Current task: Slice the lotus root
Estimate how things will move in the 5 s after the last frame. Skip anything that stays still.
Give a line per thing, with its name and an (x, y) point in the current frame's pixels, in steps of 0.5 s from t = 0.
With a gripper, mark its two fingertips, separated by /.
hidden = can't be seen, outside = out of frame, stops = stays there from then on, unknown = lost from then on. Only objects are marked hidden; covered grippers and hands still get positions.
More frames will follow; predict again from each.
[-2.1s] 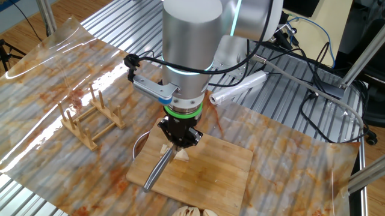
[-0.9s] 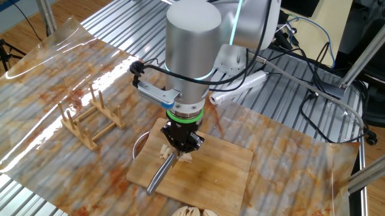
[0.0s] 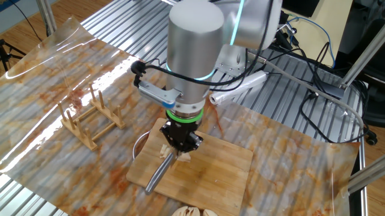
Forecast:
wooden cutting board: (193, 167) (193, 167) (193, 167) (193, 167) (193, 167) (193, 167) (190, 167) (186, 166) (181, 166) (176, 166) (172, 166)
wooden peg rack: (92, 120) (92, 120) (92, 120) (92, 120) (92, 120) (92, 120) (91, 120) (89, 120) (87, 119) (86, 119) (84, 119)
cut lotus root slices: (167, 151) (167, 151) (167, 151) (167, 151) (167, 151) (167, 151) (164, 151) (159, 151) (153, 150) (148, 150) (142, 149)
gripper: (179, 155)/(178, 154) (181, 154)/(181, 154) (180, 154)/(180, 154) (180, 154)/(180, 154) (180, 154)/(180, 154) (180, 153)/(180, 153) (180, 152)/(179, 152) (179, 160)/(179, 160) (175, 161)/(174, 161) (163, 162)/(163, 162) (145, 163)/(144, 163)

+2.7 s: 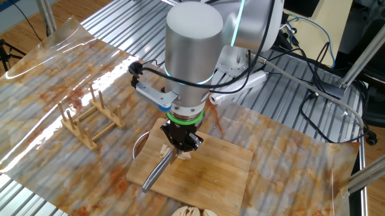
wooden cutting board: (193, 167) (188, 167) (184, 166) (179, 166) (174, 166) (170, 165) (165, 165) (160, 165) (156, 165) (151, 164) (146, 164)
wooden peg rack: (92, 120) (90, 120) (88, 119) (87, 119) (85, 119) (83, 119) (81, 118) (80, 118) (78, 118) (76, 118) (74, 117)
cut lotus root slices: (167, 151) (162, 151) (156, 150) (151, 150) (146, 150) (140, 149) (135, 149) (129, 148) (124, 148) (119, 148) (113, 147)
gripper: (180, 152)/(180, 152) (180, 154)/(180, 154) (179, 160)/(178, 160) (173, 161)/(173, 161) (160, 163)/(160, 162) (140, 163)/(139, 163) (120, 161)/(120, 160) (107, 158)/(107, 158) (102, 156)/(102, 156) (108, 158)/(107, 157) (144, 155)/(144, 155)

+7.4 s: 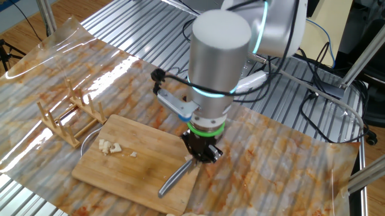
steel kitchen knife: (197, 158) (198, 162) (194, 166) (181, 165) (173, 164) (167, 165) (160, 165) (153, 166) (157, 161) (161, 154) (158, 151)
pale lotus root chunk: (192, 160) (192, 160) hidden hidden hidden hidden hidden hidden hidden (155, 154) (153, 152)
gripper: (199, 163)/(198, 163) (197, 168)/(197, 168) (193, 170)/(193, 169) (181, 167)/(181, 167) (174, 168)/(174, 167) (166, 167)/(166, 167) (157, 168)/(157, 168) (154, 169)/(154, 169) (163, 165)/(163, 165) (163, 155)/(163, 155) (162, 152)/(161, 152)

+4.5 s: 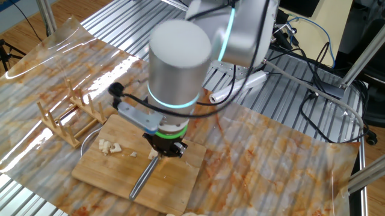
steel kitchen knife: (161, 154) (158, 151) (156, 149) (154, 146) (155, 145) (155, 145) (154, 140) (154, 136) (154, 132) stops
pale lotus root chunk: (155, 154) (153, 152) (151, 150) stops
gripper: (163, 156)/(162, 155) (161, 151)/(160, 151) (155, 149)/(155, 149) (155, 149)/(155, 148) (155, 148)/(155, 148) (155, 146)/(155, 146) (158, 142)/(158, 141) (157, 136)/(157, 136) stops

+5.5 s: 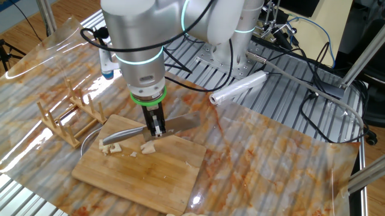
steel kitchen knife: (156, 130) (159, 135) (159, 137) (161, 139) (162, 140) (164, 141) (159, 144) (155, 146) (145, 151) (140, 154) (137, 155)
pale lotus root chunk: (148, 148) (148, 152) (148, 154) (148, 156) (148, 158) stops
gripper: (158, 136)/(158, 135) (161, 142)/(161, 142) (159, 144)/(159, 144) (161, 146)/(161, 146) (162, 149)/(162, 149) (165, 147)/(165, 147) (164, 147)/(164, 147) (159, 150)/(159, 149) (152, 154)/(152, 153) (144, 159)/(144, 159) (142, 159)/(142, 159)

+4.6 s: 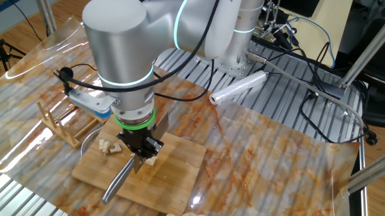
steel kitchen knife: (140, 155) (137, 155) (138, 160) (140, 164) (140, 162) (142, 160) (142, 159) (141, 160) (140, 161) (139, 159) (140, 163)
gripper: (144, 159)/(143, 159) (141, 159)/(141, 159) (142, 164)/(142, 164) (143, 168)/(143, 168) (143, 165)/(143, 165) (143, 166)/(143, 166) (144, 165)/(144, 165) (144, 166)/(144, 166) (141, 167)/(141, 167) (140, 165)/(139, 165) (141, 170)/(140, 170)

